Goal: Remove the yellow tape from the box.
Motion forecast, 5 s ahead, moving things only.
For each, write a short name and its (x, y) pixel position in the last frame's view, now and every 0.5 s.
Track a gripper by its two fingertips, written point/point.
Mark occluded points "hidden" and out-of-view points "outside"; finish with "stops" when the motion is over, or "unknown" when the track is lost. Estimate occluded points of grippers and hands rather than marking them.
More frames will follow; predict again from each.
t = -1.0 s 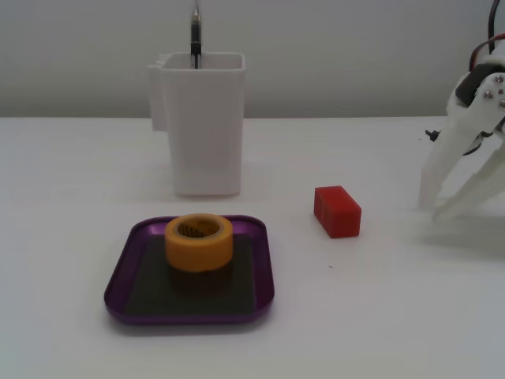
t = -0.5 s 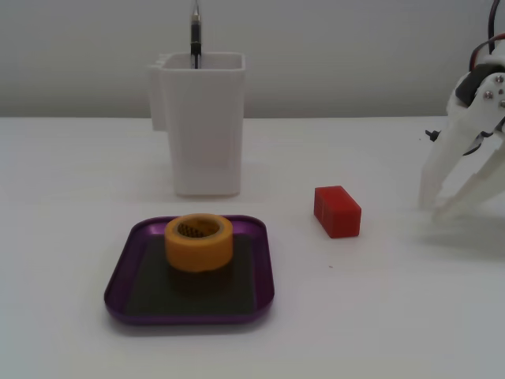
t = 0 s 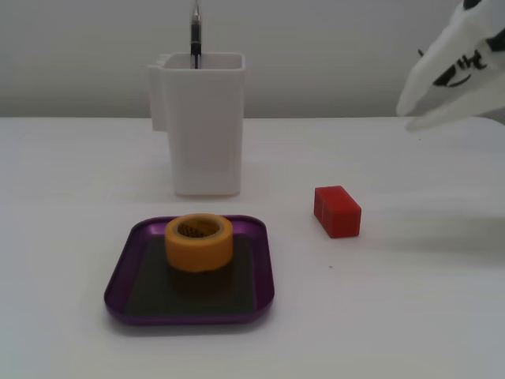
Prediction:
yellow tape roll: (199, 242) (199, 242) (199, 242) (199, 242) (197, 241) (196, 190) (286, 64) (362, 221) (375, 267) (369, 275) (369, 275)
white robot gripper: (401, 113)/(408, 129) (330, 149)/(354, 159) (259, 185)/(301, 190) (202, 218)/(256, 219) (199, 242)/(246, 242) (207, 195)/(235, 201) (294, 66)/(325, 75) (372, 226)/(400, 229) (386, 265)/(418, 261) (386, 245)/(427, 243) (402, 203)/(439, 216)

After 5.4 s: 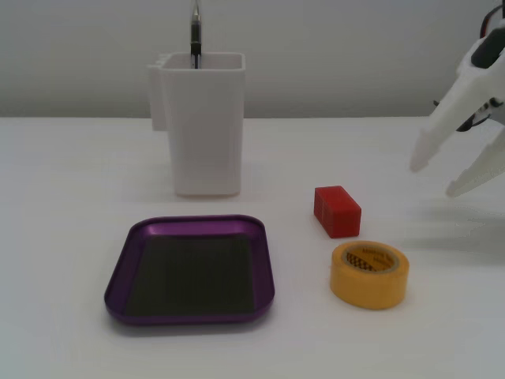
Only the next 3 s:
white robot gripper: (414, 169)/(449, 194) (426, 190)/(452, 209) (438, 210)/(455, 224) (448, 227)/(457, 236) stops

